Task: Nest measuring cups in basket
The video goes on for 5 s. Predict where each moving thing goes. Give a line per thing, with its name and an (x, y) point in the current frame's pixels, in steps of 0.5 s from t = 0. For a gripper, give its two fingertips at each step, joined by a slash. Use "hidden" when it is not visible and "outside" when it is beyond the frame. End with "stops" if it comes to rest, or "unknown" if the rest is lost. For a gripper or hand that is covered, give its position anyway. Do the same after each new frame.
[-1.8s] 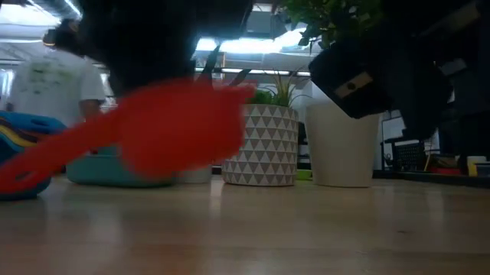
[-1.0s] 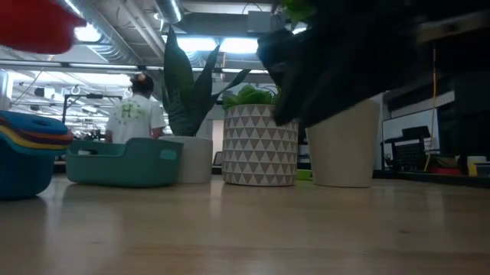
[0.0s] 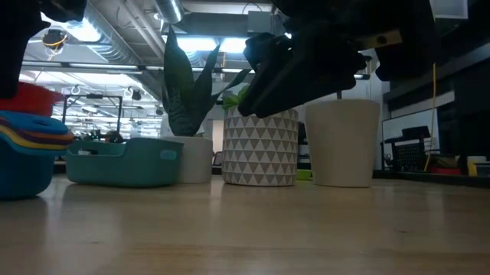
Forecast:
red measuring cup: (23, 103) (19, 124) (19, 124) (19, 124) (19, 124) (19, 124) (19, 124) (19, 124) (19, 124) (17, 122) (24, 123)
blue measuring cup: (26, 128) (26, 128) (26, 128) (27, 128) (30, 128) (34, 128) (37, 128) stops
robot's left gripper: outside/(5, 100) outside outside outside outside outside outside outside outside outside outside
robot's right gripper: (256, 127)/(243, 125) (255, 127)/(243, 125) (255, 127)/(243, 125) (256, 127)/(243, 125) (256, 127)/(243, 125) (254, 125)/(241, 123) (203, 41)/(195, 46) (167, 35)/(163, 41) (149, 110)/(153, 109) (108, 145)/(116, 143) (42, 170)/(56, 164)

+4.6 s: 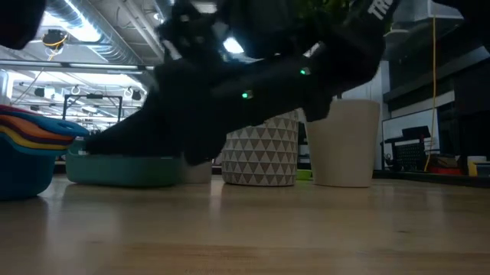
red measuring cup: (17, 122) (25, 123) (34, 123) (42, 124) (45, 125) stops
large teal measuring cup: (20, 167) (30, 166) (39, 166) (49, 165) (53, 166) stops
yellow measuring cup: (22, 150) (31, 149) (40, 149) (48, 148) (52, 150) stops
purple measuring cup: (24, 144) (32, 143) (40, 143) (47, 142) (51, 144) stops
orange measuring cup: (26, 136) (33, 136) (40, 136) (47, 136) (51, 138) stops
blue measuring cup: (37, 128) (40, 129) (43, 129) (46, 129) (49, 132) stops
robot's left gripper: outside outside outside outside outside (78, 30)/(78, 16) outside outside (155, 19)/(155, 13) (158, 23)/(158, 18) (159, 26)/(160, 22)
robot's right gripper: (89, 156)/(98, 153) (36, 170)/(51, 164) (47, 141)/(60, 138) (223, 75)/(214, 80) (477, 25)/(443, 44) (474, 87)/(462, 95) (403, 97)/(405, 97) (365, 101)/(368, 101) (355, 125)/(359, 126) (336, 143)/(340, 144) (306, 147)/(309, 150)

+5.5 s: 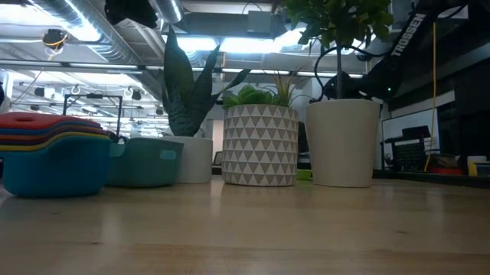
lime green measuring cup: (308, 174) (308, 174) (308, 174) (308, 174) (308, 174) (309, 173) (311, 172) (341, 154) (385, 135) (452, 128) (441, 103)
robot's right gripper: (294, 153)/(296, 156) (297, 163)/(299, 165) (298, 173)/(300, 173) (299, 174)/(301, 175) (302, 177)/(304, 178) (304, 178)/(305, 179) (304, 177)/(304, 177) (326, 159)/(326, 159) (365, 139)/(365, 139) (434, 142)/(435, 142) (468, 136)/(469, 136)

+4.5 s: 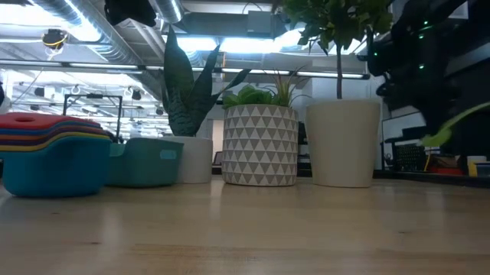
lime green measuring cup: (452, 128) (441, 103) (430, 77) (420, 52) (319, 63) (218, 75) (139, 75) (92, 89) (94, 99) (96, 125) (96, 125)
robot's left gripper: (157, 25)/(158, 20) (157, 25)/(157, 20) (157, 25)/(157, 20) (152, 19)/(152, 13) outside (101, 33)/(98, 24) (94, 31)/(91, 21) (92, 33)/(89, 24) (92, 33)/(89, 24) (92, 33)/(89, 24) (23, 12)/outside
robot's right gripper: (434, 142)/(435, 142) (468, 136)/(469, 136) outside (396, 89)/(397, 91) (283, 98)/(284, 99) (206, 91)/(206, 92) (144, 84)/(145, 86) (103, 92)/(105, 94) (102, 92)/(108, 98) (104, 94)/(111, 100) (116, 78)/(123, 83)

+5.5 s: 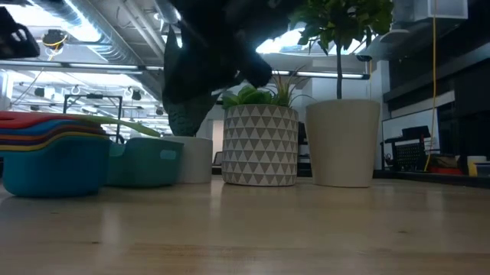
lime green measuring cup: (96, 125) (88, 124) (80, 123) (73, 122) (73, 122) (72, 122) (40, 118) stops
robot's left gripper: outside outside outside (14, 129)/(8, 122) outside (7, 129)/outside outside outside outside outside outside
robot's right gripper: (170, 106)/(175, 108) (158, 141)/(164, 142) (129, 142)/(135, 145) (98, 110)/(106, 115) (134, 112)/(140, 115) (108, 144)/(115, 147) (95, 126)/(103, 129) (156, 108)/(161, 109) (164, 101)/(168, 102) stops

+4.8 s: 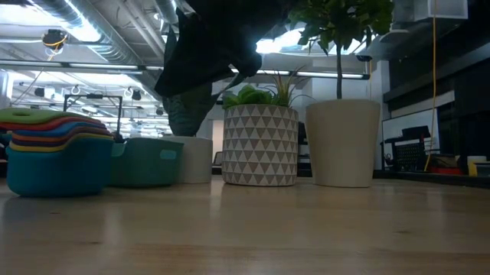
red measuring cup: (47, 128) (47, 128) (47, 128) (47, 128) (47, 128) (47, 128) (47, 128) (47, 128) (42, 126) (36, 125) (35, 125)
lime green measuring cup: (40, 118) (40, 118) (40, 118) (40, 118) (40, 118) (40, 118) (40, 118) (40, 118) (32, 116) (25, 115) (23, 115)
yellow measuring cup: (58, 152) (58, 152) (58, 152) (58, 152) (58, 152) (58, 152) (58, 152) (58, 152) (53, 151) (48, 151) (47, 151)
purple measuring cup: (58, 146) (58, 146) (58, 146) (58, 146) (58, 146) (58, 146) (58, 146) (58, 146) (52, 144) (46, 144) (45, 144)
orange measuring cup: (57, 140) (57, 140) (57, 140) (57, 140) (57, 140) (57, 140) (57, 140) (57, 140) (50, 137) (44, 137) (43, 137)
blue measuring cup: (56, 134) (56, 134) (56, 134) (56, 134) (56, 134) (56, 134) (56, 134) (56, 134) (48, 131) (41, 131) (40, 131)
robot's left gripper: outside outside outside outside outside outside outside/(22, 70) (18, 169)/(58, 102) (60, 167)/(98, 107) (30, 190)/(77, 131) (35, 185)/(73, 139)
robot's right gripper: (163, 101)/(167, 102) (164, 102)/(169, 103) (164, 103)/(169, 104) (164, 103)/(169, 104) (164, 103)/(168, 104) (145, 125)/(150, 126) (131, 151)/(136, 151) (99, 162)/(106, 161) (64, 141)/(72, 142) (62, 144)/(70, 145) (85, 137)/(91, 137)

